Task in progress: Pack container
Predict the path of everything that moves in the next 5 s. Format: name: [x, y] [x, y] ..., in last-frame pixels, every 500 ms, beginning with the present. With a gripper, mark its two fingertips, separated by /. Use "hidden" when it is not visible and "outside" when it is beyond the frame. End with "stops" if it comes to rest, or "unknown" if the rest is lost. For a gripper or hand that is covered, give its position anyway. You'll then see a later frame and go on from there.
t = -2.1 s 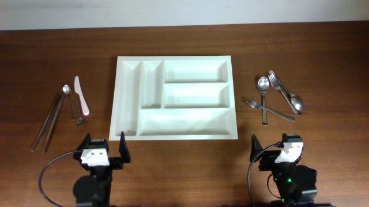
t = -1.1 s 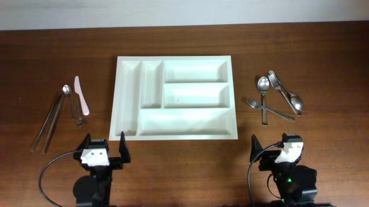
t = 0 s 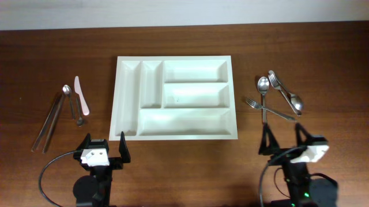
metal fork: [269, 109] [269, 109] [269, 109] [269, 109] [269, 109] [269, 109] [269, 109] [269, 109] [266, 112] [264, 114] [259, 116]
robot's right gripper: [265, 125]/[294, 124] [283, 103]/[320, 106] [266, 73]/[301, 71] [277, 74]/[303, 85] [273, 85]/[298, 93] [259, 110]/[282, 111] [259, 109]/[282, 110] [259, 108]/[282, 108] [258, 115]/[279, 116] [259, 117]/[272, 119] [256, 120]/[265, 122]

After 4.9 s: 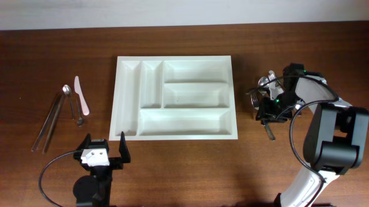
metal fork: [262, 116] [250, 116] [248, 116] [248, 116] [248, 116] [248, 116] [249, 115] [251, 114] [247, 114] [243, 114] [240, 113]
robot's right gripper: [257, 119]/[266, 121] [240, 120]/[250, 121] [246, 118]/[255, 119] [246, 120]/[255, 122] [245, 122]/[255, 125] [245, 122]/[254, 125] [246, 120]/[257, 123] [250, 118]/[260, 121] [248, 118]/[258, 122] [235, 122]/[245, 124] [236, 122]/[243, 123]

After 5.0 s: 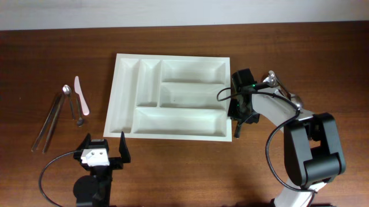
metal fork: [240, 113] [241, 113] [242, 113] [243, 113] [243, 113] [244, 111] [250, 109] [255, 106] [260, 105] stops
robot's right gripper: [236, 122]/[243, 123] [238, 121]/[244, 123] [239, 120]/[244, 122] [241, 121]/[244, 122] [243, 122]/[244, 122] [245, 119]/[245, 119] [252, 114]/[252, 114] [259, 110]/[259, 110] [259, 110]/[264, 110] [257, 109]/[266, 110] [253, 104]/[262, 105]

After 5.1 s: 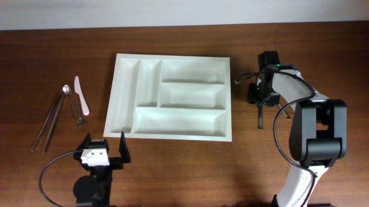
metal fork: [260, 105] [256, 104] [255, 103] [247, 93] [236, 80] [215, 82] [196, 91] [191, 99] stops
robot's right gripper: [252, 103]/[262, 105] [254, 103]/[256, 103] [255, 103]/[255, 103] [257, 86]/[258, 86] [241, 70]/[242, 69] [203, 80]/[203, 80] [192, 93]/[192, 93] [190, 104]/[190, 83] [205, 70]/[220, 55] [274, 56]/[299, 59] [283, 87]/[306, 95]

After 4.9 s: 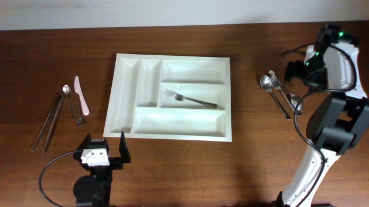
metal spoon: [274, 95] [274, 95] [274, 95] [273, 96] [272, 96] [271, 90] [269, 74] [251, 70] [223, 74] [195, 78] [190, 79]
robot's right gripper: [285, 82]/[308, 89] [279, 94]/[301, 101] [262, 91]/[283, 93] [262, 96]/[278, 97] [269, 98]/[272, 98] [270, 98]/[270, 98] [268, 83]/[269, 83] [238, 52]/[238, 52] [197, 58]/[197, 58] [190, 76]/[191, 66] [205, 54]/[221, 41]

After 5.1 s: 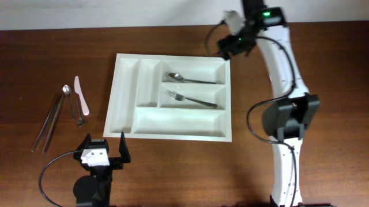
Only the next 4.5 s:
metal fork: [284, 92] [284, 92] [284, 92] [284, 92] [282, 93] [279, 94] [275, 95] [274, 95] [275, 95] [279, 96]
metal spoon: hidden [289, 94] [289, 94] [289, 94] [287, 93] [280, 92] [277, 91] [276, 91] [277, 91] [282, 91]
robot's right gripper: [215, 54]/[236, 43] [246, 61]/[266, 63] [274, 76]/[294, 85] [280, 87]/[301, 94] [277, 93]/[298, 98] [269, 97]/[289, 100] [274, 98]/[283, 100] [272, 97]/[283, 99] [272, 96]/[284, 99] [278, 97]/[288, 100]

